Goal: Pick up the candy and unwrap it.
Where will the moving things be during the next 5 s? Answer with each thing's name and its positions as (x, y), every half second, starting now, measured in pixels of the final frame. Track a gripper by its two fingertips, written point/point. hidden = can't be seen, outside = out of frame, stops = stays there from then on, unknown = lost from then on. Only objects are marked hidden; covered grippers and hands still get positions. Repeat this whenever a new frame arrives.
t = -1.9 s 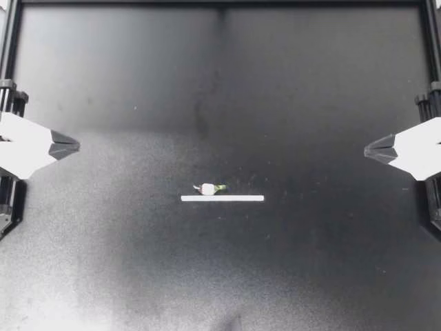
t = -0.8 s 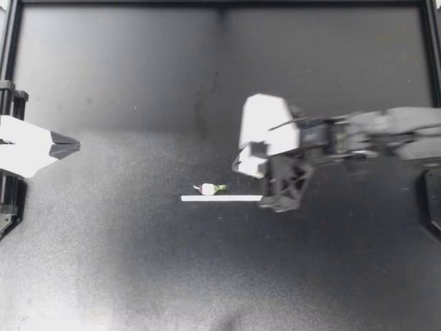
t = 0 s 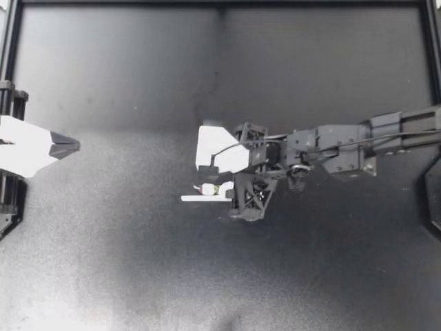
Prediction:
wrapped candy: (209, 189) (209, 189) (208, 189) (206, 182) (203, 175) (201, 168) (197, 169) (195, 166) (197, 162) (201, 158) (203, 158)
robot's left gripper: (69, 145)/(69, 147) (69, 145)/(69, 147) (73, 147)/(73, 149) (114, 164)/(114, 166) (151, 153)/(149, 186) (173, 147)/(171, 187) (179, 148)/(177, 187) (174, 167)/(174, 167) (168, 164)/(168, 164) (182, 160)/(182, 160) (179, 157)/(179, 157)
robot's right gripper: (220, 195)/(222, 166) (223, 198)/(225, 171) (222, 188)/(223, 187) (231, 176)/(231, 176) (234, 177)/(234, 177) (222, 168)/(222, 168) (215, 170)/(215, 170) (215, 168)/(215, 168) (222, 166)/(222, 166) stops

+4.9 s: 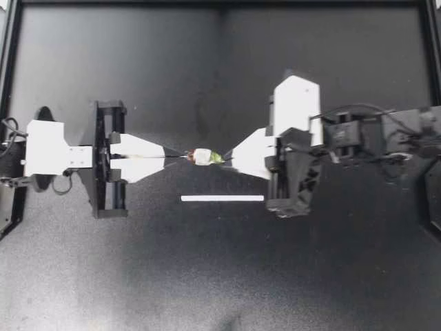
wrapped candy: (204, 157) (201, 159) (198, 162) (197, 164) (196, 163) (197, 165) (200, 166) (204, 167) hidden hidden hidden
robot's left gripper: (177, 158)/(177, 158) (175, 157)/(175, 157) (172, 159)/(172, 159) (172, 162)/(172, 162) (172, 162)/(172, 162) (172, 163)/(172, 163) (172, 137)/(173, 185) (196, 141)/(199, 182) (199, 126)/(207, 163) (191, 125)/(199, 162) (189, 123)/(195, 160)
robot's right gripper: (227, 162)/(227, 162) (222, 164)/(223, 162) (217, 180)/(218, 133) (200, 175)/(202, 130) (195, 174)/(198, 138) (199, 159)/(199, 158) (206, 158)/(206, 158) (208, 160)/(208, 159) (209, 173)/(209, 173) (232, 158)/(232, 157) (243, 155)/(243, 155)

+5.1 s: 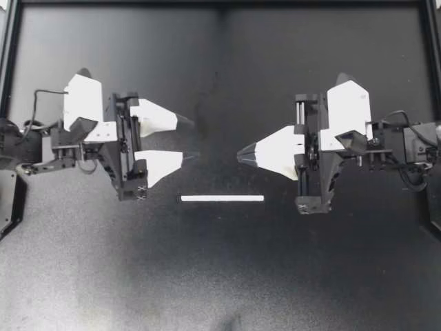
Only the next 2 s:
robot's left gripper: (188, 121)/(194, 159) (183, 114)/(187, 156) (175, 113)/(179, 149) (169, 111)/(172, 146) (167, 111)/(171, 147)

